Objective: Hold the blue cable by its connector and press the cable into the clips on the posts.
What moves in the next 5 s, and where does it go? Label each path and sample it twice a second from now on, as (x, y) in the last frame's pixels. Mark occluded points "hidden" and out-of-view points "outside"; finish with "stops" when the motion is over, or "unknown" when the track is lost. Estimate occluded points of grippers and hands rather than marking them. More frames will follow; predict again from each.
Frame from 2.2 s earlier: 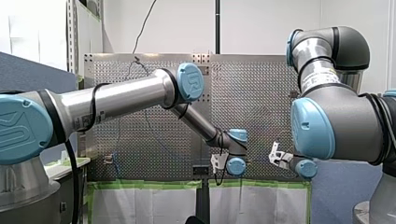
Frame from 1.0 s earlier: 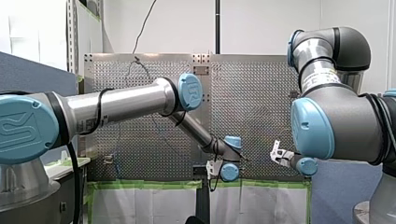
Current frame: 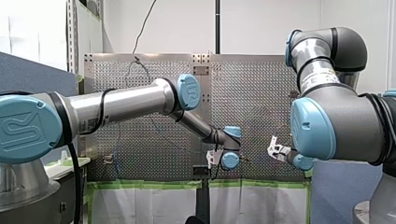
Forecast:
blue cable: (179, 147) (179, 145) (179, 144) (179, 145) (179, 146) (178, 148) (177, 149) (175, 150) (175, 152) stops
robot's left gripper: (231, 153) (231, 150) (228, 149) (228, 147) (229, 150) (229, 154) (230, 155) (237, 148) (238, 152) (238, 166) (242, 174)
robot's right gripper: (278, 150) (276, 148) (276, 145) (277, 145) (276, 146) (275, 146) (275, 148) (274, 151) (275, 153) (275, 157) (278, 164)

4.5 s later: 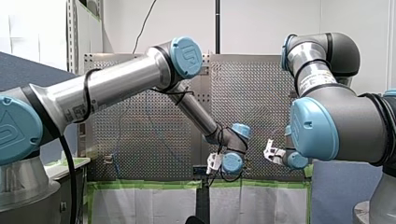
blue cable: (174, 154) (174, 155) (174, 155) (174, 155) (174, 155) (174, 155) (174, 155) (173, 157) (172, 161) (170, 164) (169, 166)
robot's left gripper: (238, 166) (242, 174) (249, 159) (244, 161) (244, 162) (245, 162) (245, 162) (239, 171) (240, 165) (235, 169) (234, 167)
robot's right gripper: (275, 157) (278, 164) (278, 163) (277, 163) (277, 163) (277, 163) (277, 163) (277, 166) (277, 167) (277, 169) (276, 175)

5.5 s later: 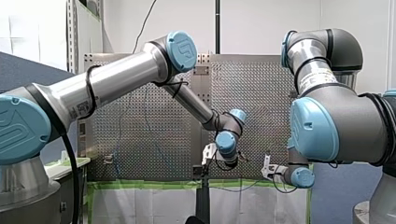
robot's left gripper: (233, 162) (234, 166) (234, 161) (230, 166) (227, 168) (220, 170) (218, 172) (219, 172) (213, 187) (213, 188) (213, 198)
robot's right gripper: (274, 174) (273, 174) (273, 174) (272, 174) (272, 174) (270, 174) (269, 174) (268, 173) (267, 173) stops

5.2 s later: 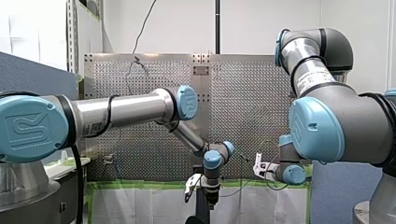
blue cable: (171, 169) (173, 172) (173, 173) (172, 173) (171, 172) (167, 171) (166, 169) (167, 165) (168, 163) stops
robot's left gripper: (212, 204) outside outside outside (210, 217) (222, 198) (231, 174) (231, 168) (226, 169) (227, 163) (227, 165)
robot's right gripper: (264, 172) (264, 172) (263, 172) (264, 172) (268, 171) (269, 171) (270, 171) (271, 171) (275, 167) (275, 162) (276, 159)

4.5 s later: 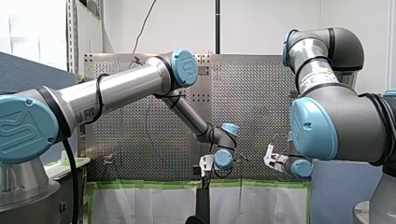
blue cable: (169, 162) (169, 161) (170, 159) (171, 158) (172, 156) (173, 155) stops
robot's left gripper: (227, 163) (227, 165) (227, 163) (228, 162) (227, 162) (226, 159) (225, 160) (229, 164) (237, 163) (232, 162) (230, 159)
robot's right gripper: (275, 162) (276, 159) (278, 158) (278, 156) (278, 156) (279, 154) (282, 151) (282, 150) (283, 158) (283, 157) (283, 153)

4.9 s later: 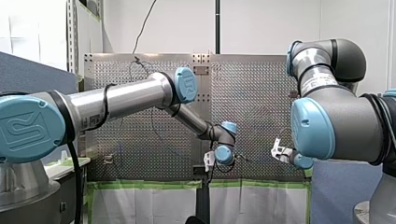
blue cable: (174, 153) (176, 152) (177, 151) (179, 150) (180, 149) (182, 148) (183, 148) (184, 147) (182, 147) (178, 150) (174, 153)
robot's left gripper: (231, 160) (226, 158) (224, 160) (225, 163) (222, 169) (223, 163) (220, 161) (220, 160) (224, 157) (231, 158) (237, 159)
robot's right gripper: (283, 154) (283, 151) (284, 149) (286, 153) (285, 153) (288, 152) (296, 151) (296, 151) (290, 149) (284, 150) (280, 154)

